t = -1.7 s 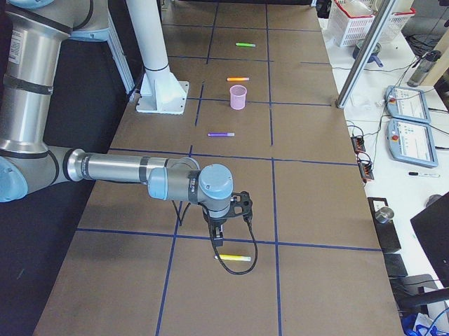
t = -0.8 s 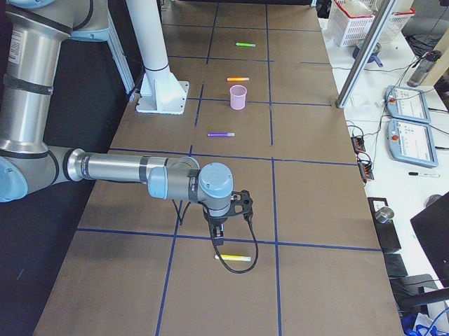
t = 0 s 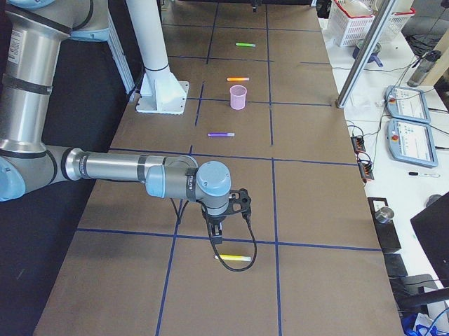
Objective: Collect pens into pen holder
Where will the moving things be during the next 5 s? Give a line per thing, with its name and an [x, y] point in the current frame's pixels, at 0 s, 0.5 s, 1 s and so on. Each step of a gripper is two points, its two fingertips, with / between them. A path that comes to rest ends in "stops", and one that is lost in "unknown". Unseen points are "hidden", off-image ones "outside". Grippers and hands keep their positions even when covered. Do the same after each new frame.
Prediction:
green highlighter pen: [246, 45] [246, 45] [246, 45] [246, 45] [246, 45] [246, 45] [246, 44] [249, 42] [255, 37] [259, 34] [259, 37]
robot's left gripper: [259, 7]/[254, 12] [255, 25]/[253, 32] [254, 36]/[252, 43] [251, 40]/[249, 46] [251, 41]/[248, 48] [250, 42]/[248, 48] [250, 44]/[250, 46] [253, 42]/[252, 44] [261, 36]/[260, 37] [269, 28]/[268, 29] [264, 37]/[263, 38]

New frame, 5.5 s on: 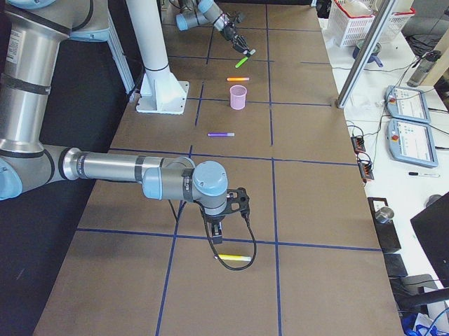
green highlighter pen: [245, 59] [244, 73] [242, 83] [240, 88] [238, 92] stops
robot's left gripper: [251, 57]/[250, 58] [247, 74]/[246, 75] [248, 80]/[248, 82] [248, 84]/[248, 85] [247, 81]/[247, 86] [246, 74]/[245, 82] [247, 65]/[246, 74] [250, 51]/[247, 59] [250, 44]/[246, 51] stops
robot's right gripper: [214, 213]/[217, 238] [213, 214]/[217, 238] [213, 214]/[217, 239] [213, 214]/[217, 239] [213, 214]/[217, 239] [214, 214]/[217, 238] [214, 214]/[218, 238] [215, 221]/[219, 245] [229, 236]/[230, 260] [237, 240]/[239, 262] [237, 245]/[238, 263]

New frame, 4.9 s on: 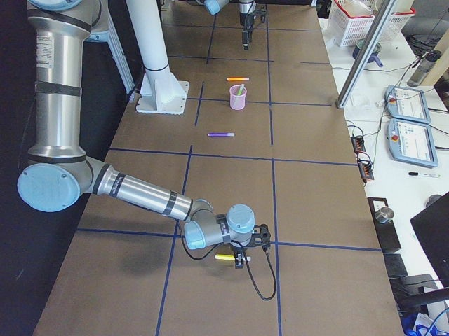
yellow highlighter pen: [233, 258] [233, 258] [233, 258] [233, 258] [243, 236] [253, 213] [262, 186] [269, 147] [265, 120] [260, 94] [254, 85]
robot's left gripper: [250, 44]/[246, 51] [250, 44]/[246, 51] [250, 44]/[246, 51] [250, 44]/[246, 51] [249, 43]/[246, 50] [249, 43]/[246, 51] [247, 39]/[246, 48] [249, 35]/[248, 44] stops
robot's right gripper: [237, 243]/[238, 263] [237, 248]/[238, 264] [238, 252]/[238, 265] [237, 256]/[237, 265] [241, 252]/[241, 257] [254, 224]/[255, 229] [266, 186]/[267, 190] [273, 144]/[274, 147] [277, 110]/[279, 113] [266, 87]/[268, 90] [254, 79]/[255, 81]

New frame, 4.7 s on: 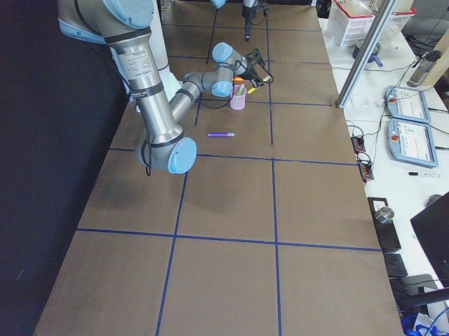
yellow highlighter pen: [259, 85] [252, 85] [245, 86] [239, 88] [238, 95] [238, 95] [238, 95] [238, 95] hidden hidden hidden
robot's left gripper: [247, 34]/[247, 42] [247, 34]/[246, 42] [247, 34]/[246, 43] [246, 34]/[246, 43] [246, 34]/[246, 43] [245, 37]/[244, 46] [242, 47]/[241, 56] [243, 61]/[243, 70] [243, 70]/[243, 78] [244, 75]/[245, 82] [243, 76]/[244, 82]
robot's right gripper: [261, 83]/[262, 85] [250, 79]/[251, 81] [243, 82]/[244, 84] [241, 84]/[242, 86] [242, 77]/[244, 88] [250, 80]/[252, 93] [257, 92]/[258, 105] [261, 99]/[264, 113] [260, 106]/[264, 121] stops

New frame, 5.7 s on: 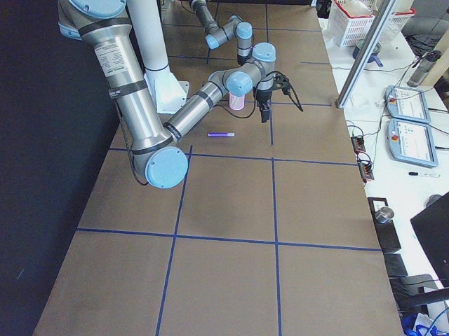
robot's left gripper: [243, 79]/[243, 81] [243, 78]/[244, 80] [251, 73]/[251, 74] [256, 71]/[255, 72] [253, 78]/[252, 79] [255, 87]/[254, 88] [253, 89]/[252, 91] [250, 90]/[249, 92] [247, 91]/[245, 93] [248, 87]/[241, 92] [248, 81]/[239, 86]

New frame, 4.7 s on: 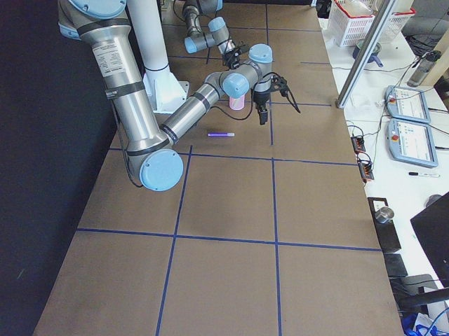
robot's left gripper: [247, 85]/[240, 90] [249, 76]/[241, 82] [251, 61]/[245, 69] [251, 45]/[248, 53] [250, 40]/[248, 48] stops
robot's right gripper: [258, 109]/[262, 124] [258, 109]/[262, 124] [256, 110]/[260, 124] [247, 113]/[249, 127] [236, 122]/[237, 133] [230, 123]/[230, 134] [228, 125]/[227, 136] [224, 127]/[224, 137] [223, 131]/[223, 140] [223, 134]/[223, 137] [224, 131]/[224, 133]

